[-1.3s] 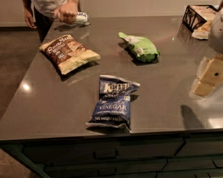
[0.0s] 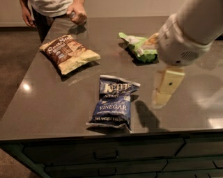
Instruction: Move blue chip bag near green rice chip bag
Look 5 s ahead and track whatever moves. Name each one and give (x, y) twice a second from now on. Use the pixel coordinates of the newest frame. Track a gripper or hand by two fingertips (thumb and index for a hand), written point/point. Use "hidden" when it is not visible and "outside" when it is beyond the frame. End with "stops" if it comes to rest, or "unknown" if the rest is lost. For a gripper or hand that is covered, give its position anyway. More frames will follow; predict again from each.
blue chip bag: (113, 103) (113, 103) (113, 103) (113, 102) (111, 96) (112, 92) (116, 89) (126, 75) (134, 63) (140, 61) (145, 59)
clear plastic bottle with white label: (78, 18) (77, 18) (77, 16) (75, 13) (68, 10) (63, 10) (62, 12) (60, 11) (61, 10) (63, 10) (65, 10)
robot gripper: (156, 106)/(140, 48) (145, 120)/(124, 63) (137, 129)/(114, 74) (132, 131)/(109, 82) (126, 126)/(108, 88) (121, 118)/(110, 92) (120, 103)/(117, 92) (126, 86)/(125, 77) (134, 72)/(133, 65) (139, 70)/(138, 63) (145, 68)/(144, 62)
hand on the left: (32, 24)/(34, 27) (34, 25)/(36, 28) (32, 25)/(35, 27) (27, 24)/(29, 27) (19, 25)/(22, 28) (14, 26)/(16, 29) (12, 25)/(15, 27) (12, 26)/(15, 28) (12, 27)/(14, 30) stops
hand on the right: (68, 15)/(72, 20) (63, 14)/(68, 20) (65, 8)/(70, 14) (67, 4)/(70, 8) (61, 4)/(63, 7) (55, 4)/(58, 9) (52, 4)/(57, 14) (45, 2)/(52, 8) (47, 1)/(53, 4) (53, 1)/(59, 3) (59, 0)/(64, 2)

